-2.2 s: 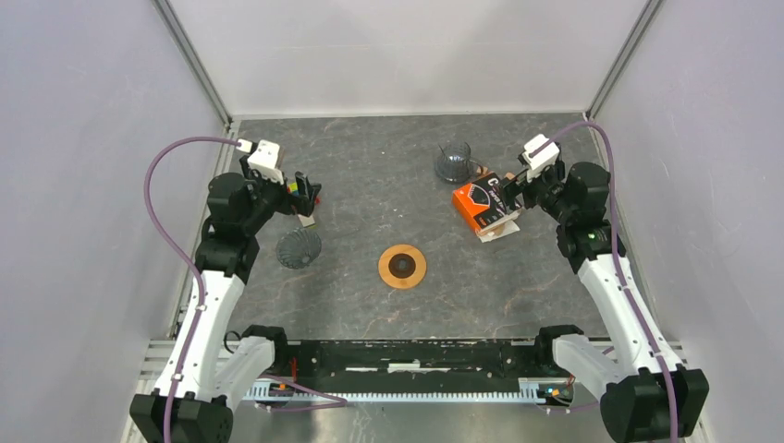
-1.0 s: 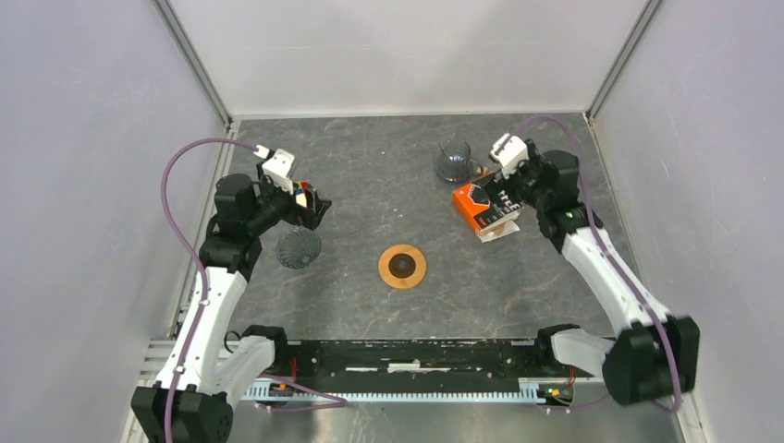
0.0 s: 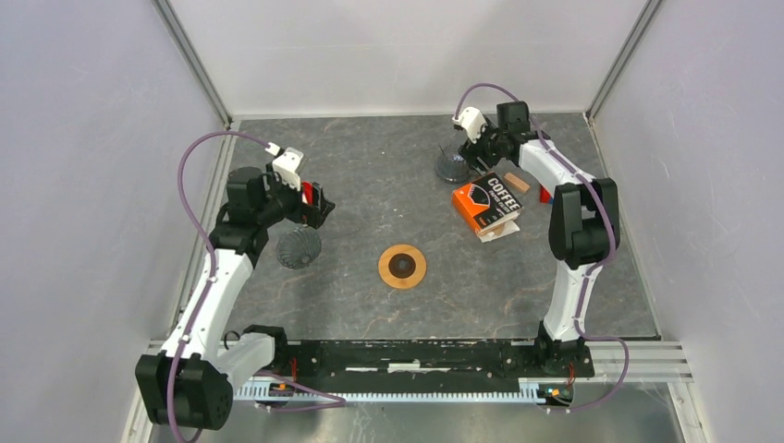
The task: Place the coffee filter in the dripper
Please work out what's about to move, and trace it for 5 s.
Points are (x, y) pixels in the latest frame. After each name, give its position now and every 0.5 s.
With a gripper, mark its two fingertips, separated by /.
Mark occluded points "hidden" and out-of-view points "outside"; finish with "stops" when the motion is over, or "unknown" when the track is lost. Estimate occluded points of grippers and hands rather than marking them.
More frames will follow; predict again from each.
glass carafe: (454, 162) (454, 162) (448, 171) (436, 194) (425, 221) (421, 238) (429, 238) (423, 245) stops
wooden ring holder: (402, 266) (402, 266) (402, 266) (402, 266) (402, 266) (402, 266) (402, 266) (391, 277) (385, 284) stops
robot's left gripper: (304, 190)/(333, 204) (305, 191)/(333, 205) (304, 190)/(333, 204) (305, 189)/(333, 203) (302, 187)/(331, 201) (301, 182)/(331, 196) (301, 182)/(330, 196) (301, 183)/(331, 197) (302, 184)/(331, 197) (307, 184)/(334, 200) (365, 242)/(373, 259)
robot's right gripper: (471, 166)/(484, 147) (472, 165)/(477, 157) (467, 168)/(470, 164) (446, 199)/(448, 195) (441, 232)/(442, 228) (440, 234)/(442, 229) (450, 237)/(451, 232) (437, 248)/(438, 243) (433, 253)/(435, 249) (442, 270)/(448, 244) (460, 251)/(470, 225)

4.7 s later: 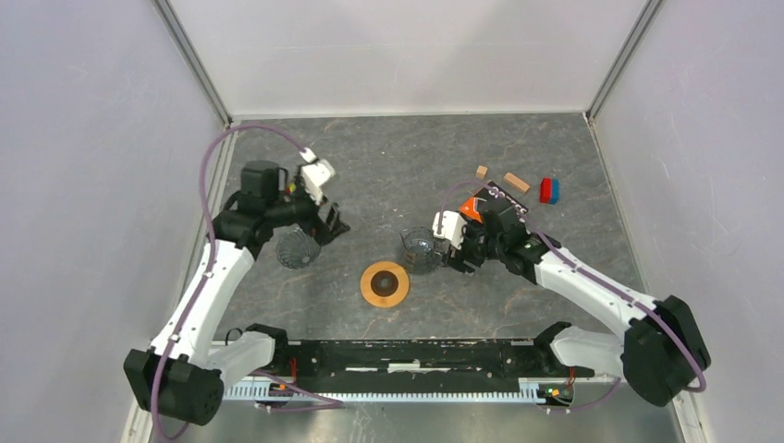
wooden ring holder: (385, 284) (385, 284) (385, 284) (383, 284) (372, 270) (386, 247) (393, 247) (395, 248) (418, 240) (418, 234) (419, 229)
robot's left gripper: (329, 201)/(349, 226) (371, 258)/(378, 272) (381, 274)/(385, 283) (381, 275)/(381, 275) (371, 270)/(371, 270) (386, 231)/(386, 231) (395, 236)/(395, 236) (386, 221)/(392, 235) (365, 195)/(378, 221) (390, 211)/(400, 226) (397, 216)/(400, 219)
robot's right gripper: (448, 263)/(455, 236) (469, 251)/(480, 227) (473, 254)/(485, 231) (473, 254)/(484, 231) (457, 241)/(466, 216) (419, 246)/(414, 209) (410, 251)/(404, 233) (410, 243)/(410, 242) (431, 240)/(431, 238) (433, 232)/(433, 232) (433, 227)/(433, 227)

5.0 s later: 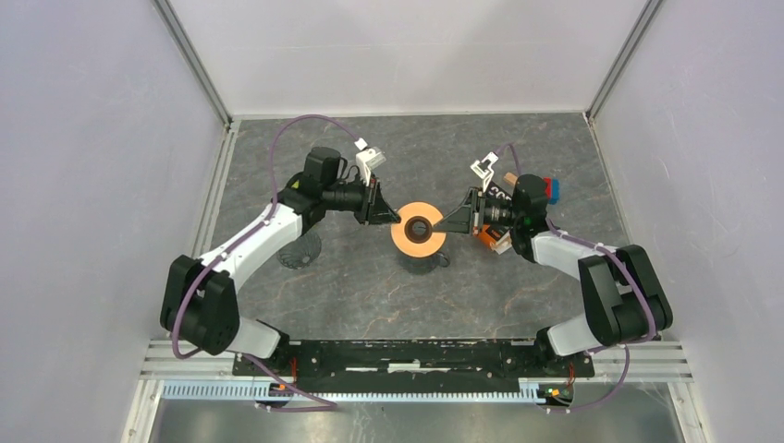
robot's left gripper: (398, 217)/(400, 219) (400, 224)/(400, 224) (399, 225)/(399, 225) (401, 225)/(401, 225) (401, 221)/(401, 221) (396, 220)/(399, 221) (394, 219)/(399, 221) (393, 218)/(399, 220) (359, 189)/(381, 201) (267, 212)/(297, 225) (264, 238)/(282, 245)
robot's right gripper: (433, 227)/(433, 227) (434, 233)/(434, 233) (433, 235)/(434, 235) (434, 239)/(435, 240) (433, 237)/(435, 238) (432, 237)/(434, 237) (432, 236)/(434, 236) (432, 236)/(438, 236) (446, 218)/(455, 212) (457, 211)/(468, 193) (457, 219)/(467, 202)

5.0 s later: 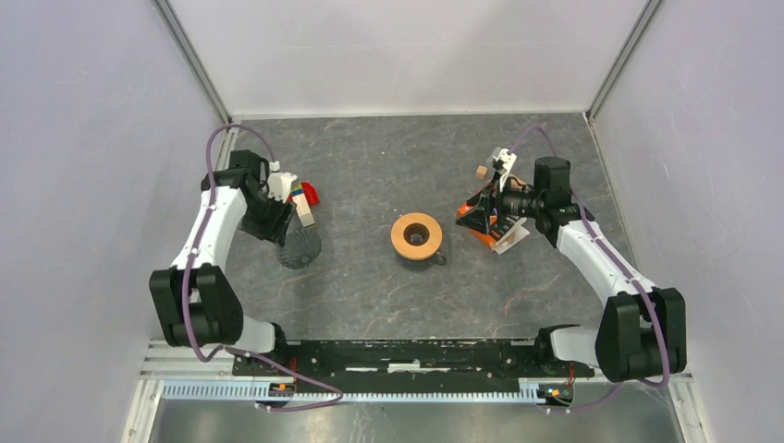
ribbed glass dripper: (299, 248) (300, 249) (316, 247) (375, 216) (409, 215) (416, 221) stops
robot's left gripper: (265, 238)/(283, 245) (279, 242)/(287, 245) (292, 242)/(292, 242) (354, 201)/(354, 201) (402, 209)/(402, 209) (400, 212)/(400, 212) (400, 215)/(400, 215) (402, 217)/(402, 217) stops
robot's right gripper: (457, 219)/(467, 202) (456, 224)/(466, 207) (457, 223)/(467, 206) (460, 208)/(472, 189) (462, 206)/(472, 186) (445, 211)/(451, 193) (432, 214)/(438, 197) (430, 216)/(434, 207) stops

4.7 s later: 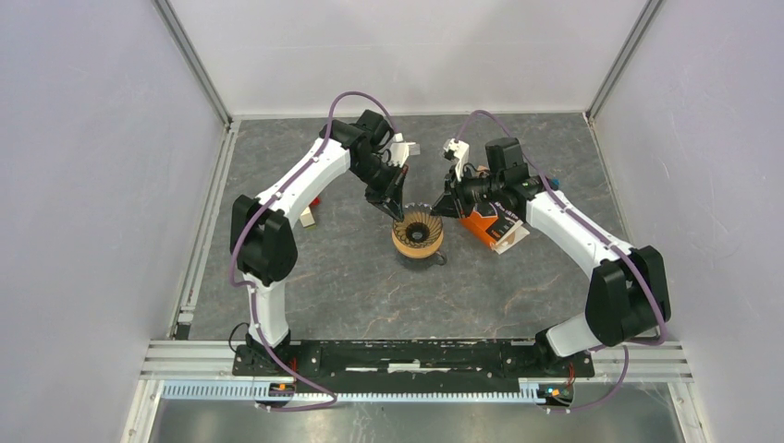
robot's left gripper: (403, 220)/(403, 220) (402, 221)/(402, 221) (403, 221)/(403, 221) (403, 222)/(403, 222) (403, 221)/(403, 221) (404, 221)/(407, 222) (401, 221)/(408, 223) (397, 210)/(409, 215) (358, 167)/(382, 180) (359, 170)/(383, 184) (362, 173)/(386, 186)
robot's right gripper: (431, 212)/(432, 210) (429, 210)/(430, 208) (430, 210)/(431, 208) (430, 209)/(431, 208) (430, 209)/(431, 207) (429, 213)/(433, 206) (430, 220)/(438, 206) (432, 211)/(441, 194) (500, 201)/(515, 189) (526, 236)/(534, 235) (522, 223)/(531, 223)

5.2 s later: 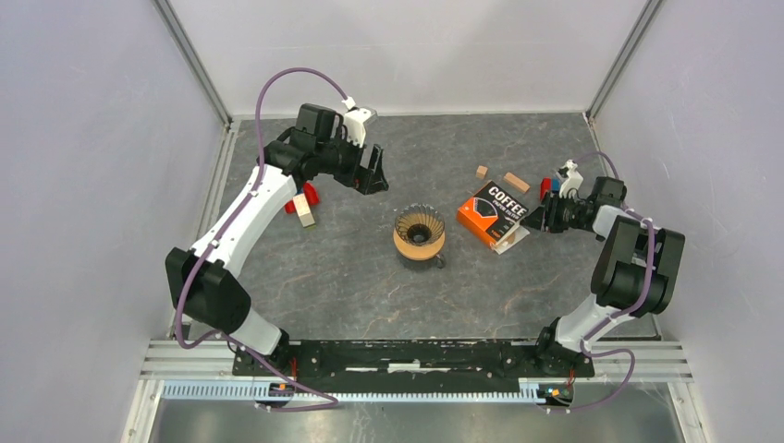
robot's right gripper: (522, 221)/(528, 221) (523, 218)/(524, 218) (531, 214)/(533, 214) (529, 213)/(533, 213) (524, 216)/(528, 216) (523, 216)/(524, 216) (524, 216)/(524, 216) (535, 215)/(535, 215) (533, 218)/(540, 218) (521, 239)/(528, 238) (515, 240)/(521, 239)

